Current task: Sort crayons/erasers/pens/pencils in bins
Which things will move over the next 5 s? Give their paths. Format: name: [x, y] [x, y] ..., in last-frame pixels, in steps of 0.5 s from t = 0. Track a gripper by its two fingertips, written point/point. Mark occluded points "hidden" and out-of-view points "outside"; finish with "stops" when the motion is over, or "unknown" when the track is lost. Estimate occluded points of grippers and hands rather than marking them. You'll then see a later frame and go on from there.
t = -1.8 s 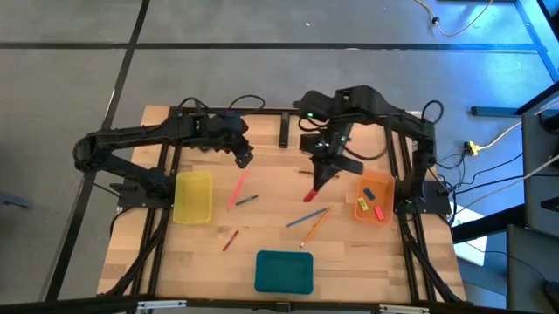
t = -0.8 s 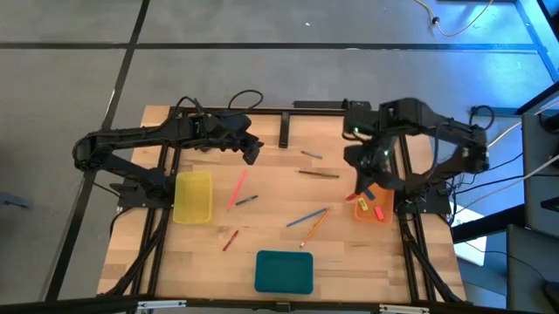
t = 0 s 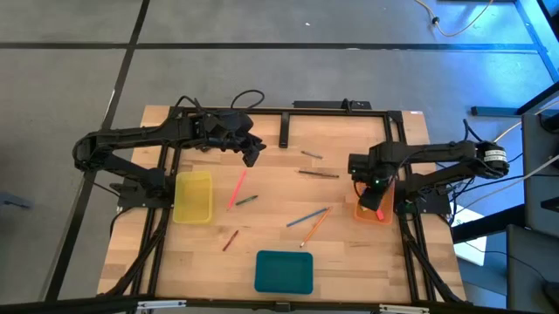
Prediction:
robot's left gripper: [262, 142]/[266, 147] [246, 149]/[249, 154] [233, 138]/[237, 143] [237, 149]/[241, 154] [247, 160]/[251, 166] [251, 179]/[254, 186] [244, 177]/[248, 184] [244, 175]/[248, 182] [238, 181]/[241, 188] [232, 179]/[235, 187] [232, 180]/[235, 187]
robot's right gripper: [372, 200]/[373, 199] [349, 182]/[354, 174] [313, 168]/[315, 159] [285, 165]/[287, 159] [280, 178]/[281, 173] [275, 193]/[275, 188] [263, 193]/[262, 187] [256, 196]/[255, 190] [238, 199]/[237, 193] [239, 204]/[237, 193] [245, 206]/[243, 197]

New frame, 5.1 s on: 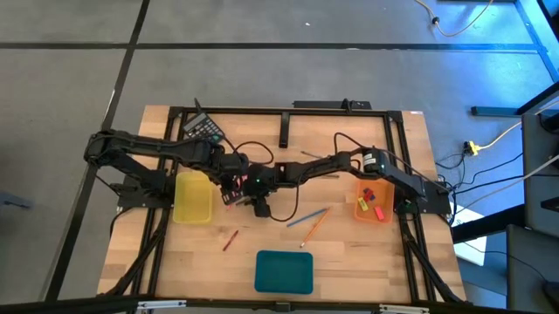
green crayon: [246, 201] [249, 201] [268, 208] [277, 233] hidden hidden [293, 282] [291, 287] stops
robot's left gripper: [232, 180]/[235, 188] [231, 179]/[235, 187] [223, 182]/[227, 190] [232, 185]/[234, 193] [238, 185]/[239, 193] [236, 185]/[237, 193] [234, 185]/[234, 194] [238, 184]/[240, 192] [254, 172]/[256, 181] [246, 191]/[249, 199] [227, 227]/[231, 235]
robot's right gripper: [245, 204]/[244, 196] [252, 204]/[252, 202] [270, 209]/[269, 208] [278, 234]/[278, 232] [285, 260]/[285, 258] [284, 265]/[284, 260] [293, 227]/[294, 217] [299, 203]/[299, 195] [264, 195]/[263, 186] [264, 211]/[263, 201] [251, 237]/[251, 227]

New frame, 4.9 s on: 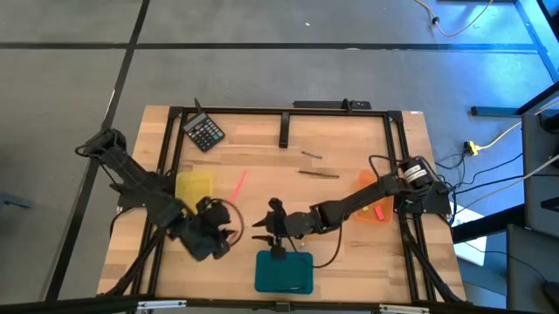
red crayon: [231, 241] [231, 241] [231, 241] [234, 236] [236, 232] [237, 239] [247, 247] [257, 251] [257, 251] hidden hidden
robot's left gripper: [231, 223]/[234, 232] [220, 228]/[223, 236] [218, 229]/[222, 237] [223, 222]/[226, 230] [226, 211]/[230, 219] [219, 193]/[223, 201] stops
robot's right gripper: [252, 236]/[252, 226] [237, 235]/[236, 225] [229, 241]/[226, 233] [237, 235]/[233, 229] [236, 227]/[236, 226] [243, 212]/[243, 211] [245, 240]/[240, 235] [251, 243]/[246, 239] [241, 242]/[237, 236] [239, 256]/[236, 248] [258, 250]/[256, 242]

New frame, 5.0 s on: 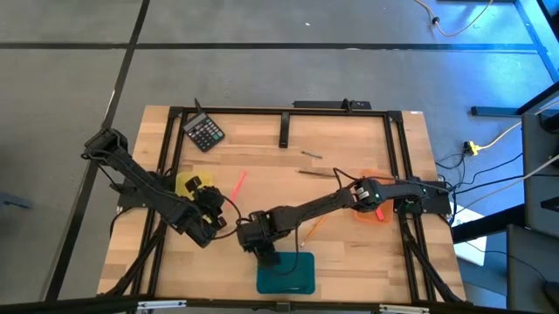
green crayon: [292, 289] [293, 293] [296, 293] [291, 282] [287, 276] hidden hidden hidden hidden hidden hidden
teal bin: [286, 273] [285, 278] [287, 279] [284, 268] [281, 260] [280, 258] [279, 257] [278, 256] [278, 256] [279, 262] [279, 265]
robot's right gripper: [258, 250]/[256, 242] [254, 259]/[252, 251] [253, 259]/[250, 251] [255, 242]/[254, 236] [259, 229]/[259, 228] [259, 223]/[259, 221] [265, 216]/[265, 213] [261, 222]/[261, 221] [267, 210]/[267, 208] [269, 240]/[268, 239] [270, 234]/[268, 227]

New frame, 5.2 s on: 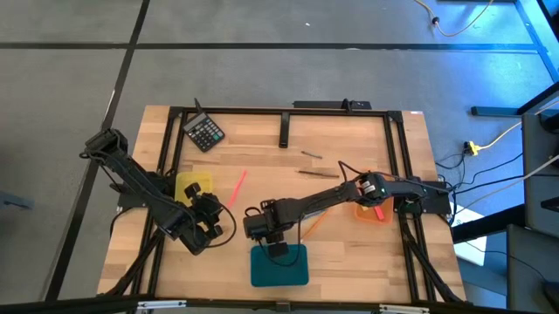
robot's left gripper: [218, 201]/[223, 209] [218, 201]/[223, 209] [218, 201]/[223, 209] [219, 201]/[223, 209] [222, 203]/[226, 211] [224, 209]/[228, 217] [228, 209]/[233, 217] [233, 201]/[237, 208] [235, 189]/[240, 197] [239, 179]/[243, 187] [254, 167]/[258, 174]
robot's right gripper: [270, 236]/[268, 229] [275, 235]/[275, 229] [270, 222]/[270, 219] [276, 225]/[276, 223] [280, 268]/[280, 265] [284, 268]/[284, 258] [286, 244]/[284, 233] [273, 214]/[272, 204] [303, 169]/[305, 160] [312, 159]/[314, 151] [314, 154]/[316, 146]

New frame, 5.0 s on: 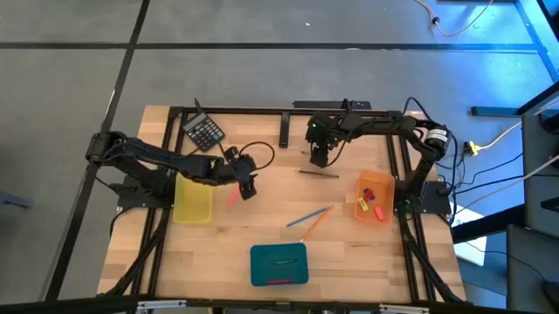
gray crayon: [312, 154] [312, 154] [313, 153] [313, 152] hidden [290, 167] stops
robot's right gripper: [314, 154]/[316, 146] [312, 157]/[314, 151] [313, 154]/[314, 151] [314, 153]/[314, 152] [307, 154]/[307, 153] [295, 192]/[295, 191] [295, 181]/[296, 178] [283, 172]/[286, 164] [287, 168]/[287, 165] [286, 163]/[286, 162] [284, 164]/[284, 164]

